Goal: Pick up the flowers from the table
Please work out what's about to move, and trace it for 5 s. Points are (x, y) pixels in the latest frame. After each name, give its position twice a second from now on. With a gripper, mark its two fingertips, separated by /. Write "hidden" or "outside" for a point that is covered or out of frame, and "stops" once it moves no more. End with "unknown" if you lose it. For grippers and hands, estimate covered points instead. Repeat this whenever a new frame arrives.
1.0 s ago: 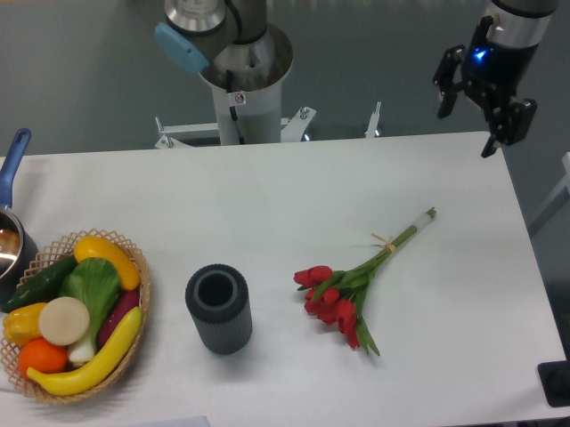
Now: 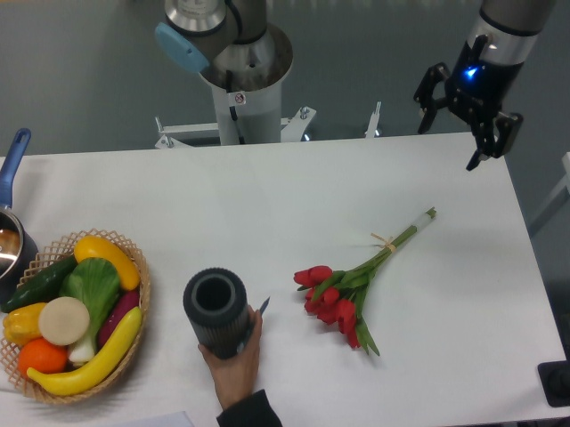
red tulip bouquet: (356, 281) (356, 281) (356, 281) (356, 281) (356, 281) (356, 281) (356, 281) (356, 280) (356, 280) (365, 278) (386, 259)
dark ribbed cylindrical vase: (217, 313) (225, 322) stops
gripper: (470, 165)/(425, 132) (439, 190)/(395, 158) (413, 237)/(371, 207) (396, 260)/(357, 229) (389, 276)/(353, 245) (377, 284)/(342, 252) (374, 291)/(339, 260) (369, 293)/(338, 265) (364, 291)/(344, 273) (366, 288)/(355, 278) (395, 269)/(382, 260)

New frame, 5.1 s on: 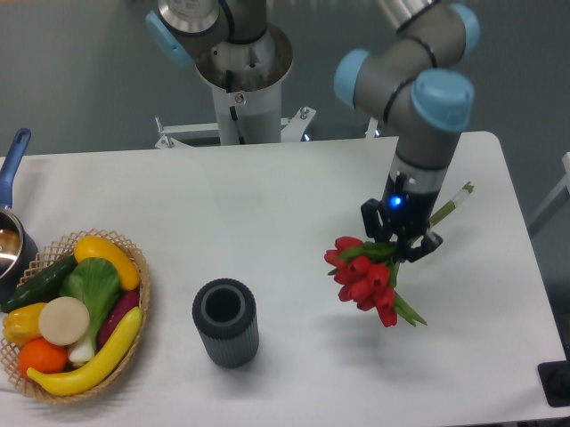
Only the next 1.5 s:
red tulip bouquet: (388, 257) (378, 238) (367, 219) (361, 208)
gripper: (397, 266)/(384, 257) (382, 264)/(364, 256) (369, 239)/(348, 229) (360, 235)/(339, 223)

